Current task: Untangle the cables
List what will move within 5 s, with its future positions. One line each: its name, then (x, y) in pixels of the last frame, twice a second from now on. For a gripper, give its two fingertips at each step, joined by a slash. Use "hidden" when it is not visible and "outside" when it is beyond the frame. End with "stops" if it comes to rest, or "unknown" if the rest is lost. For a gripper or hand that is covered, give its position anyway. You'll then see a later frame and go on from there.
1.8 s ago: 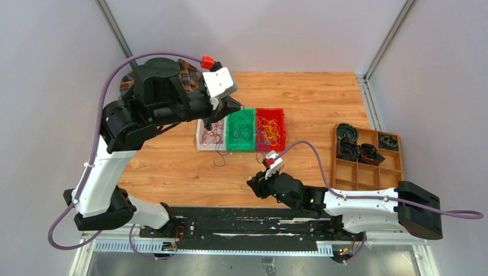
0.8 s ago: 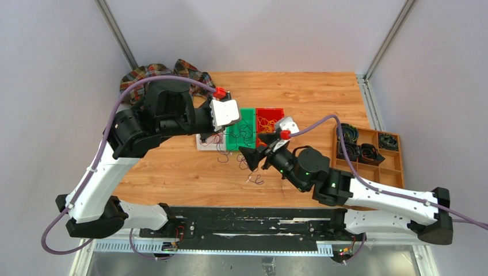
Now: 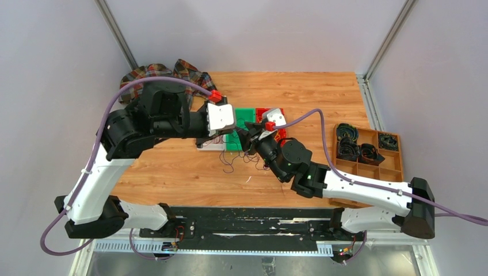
thin dark purple cable: (235, 149) (232, 146) (224, 116) (216, 84) (208, 53) (217, 70) (227, 89) (237, 106) (238, 102) (240, 98) (241, 94)
thin dark purple cable: (245, 159) (227, 165) (237, 173) (247, 182) (257, 190) stops
robot's left gripper: (234, 131)/(234, 131) (233, 123)/(233, 123) (229, 110)/(229, 110) (210, 71)/(210, 71) (174, 12)/(174, 12) (191, 27)/(191, 27) (218, 64)/(218, 64) (230, 68)/(230, 68) (223, 65)/(223, 65) (233, 72)/(233, 72) (236, 59)/(236, 59)
robot's right gripper: (235, 126)/(243, 122) (235, 139)/(238, 138) (236, 148)/(239, 147) (241, 163)/(244, 162) (246, 173)/(249, 172) (249, 177)/(256, 175) (255, 168)/(265, 165) (261, 164)/(271, 161) (267, 164)/(277, 161) (270, 165)/(281, 162) (271, 166)/(281, 163)

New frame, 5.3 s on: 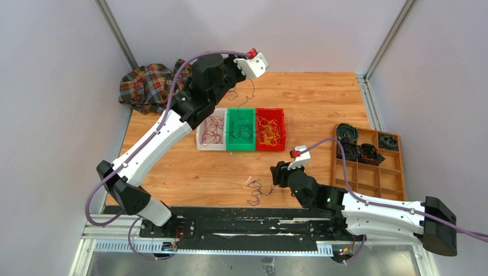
thin dark purple cable: (241, 94) (240, 129) (240, 128) (239, 124) (238, 119) (236, 122) (239, 119) (243, 118) (242, 124) (242, 128) (242, 128)
robot's left gripper: (236, 56)/(236, 56) (236, 101)/(236, 101) (244, 101)/(244, 101) (233, 101)/(233, 101) (225, 97)/(225, 97) (224, 99)/(224, 99) (236, 99)/(236, 99) (240, 98)/(240, 98) (237, 103)/(237, 103) (236, 114)/(236, 114) (239, 121)/(240, 122)
robot's right gripper: (271, 167)/(282, 164) (274, 167)/(284, 165) (274, 168)/(284, 166) (279, 165)/(290, 164) (260, 138)/(273, 136) (242, 124)/(253, 121) (243, 126)/(250, 124) (246, 128)/(255, 126) (254, 143)/(265, 141) (265, 146)/(277, 145) (275, 152)/(287, 151)

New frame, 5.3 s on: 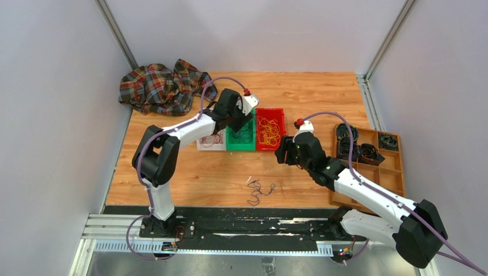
thin dark purple cable: (259, 191) (259, 191) (259, 191) (259, 191) (259, 191) (258, 193) (247, 169) (242, 148) (241, 133) stops
robot's left gripper: (234, 115)/(242, 124) (244, 110)/(252, 126) (252, 116)/(254, 119) (242, 120)/(242, 120) (237, 117)/(246, 131) (207, 100)/(223, 116) (172, 107)/(191, 120) (173, 109)/(193, 120) (172, 108)/(192, 118) (169, 107)/(190, 118) (167, 108)/(188, 117)
robot's right gripper: (276, 152)/(288, 151) (277, 152)/(289, 151) (278, 151)/(290, 150) (279, 152)/(290, 152) (274, 158)/(290, 157) (254, 195)/(268, 186) (252, 175)/(253, 175) (241, 114)/(241, 114) (235, 121)/(249, 115) (238, 111)/(244, 109) (240, 124)/(244, 123)

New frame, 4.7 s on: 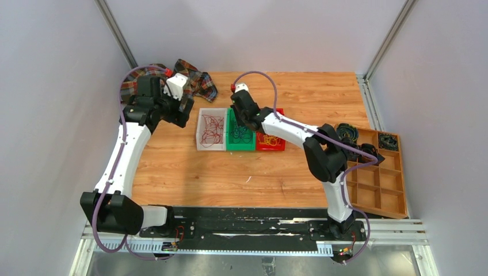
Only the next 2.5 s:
robot's left gripper: (168, 107)/(188, 117) (161, 109)/(182, 116) (172, 136)/(191, 139) (171, 125)/(191, 128) (174, 138)/(194, 142) (169, 130)/(190, 132)
robot's right gripper: (240, 118)/(241, 118) (236, 121)/(252, 116) (294, 128)/(316, 128) (341, 143)/(361, 151) (336, 142)/(356, 148) (325, 141)/(346, 143)

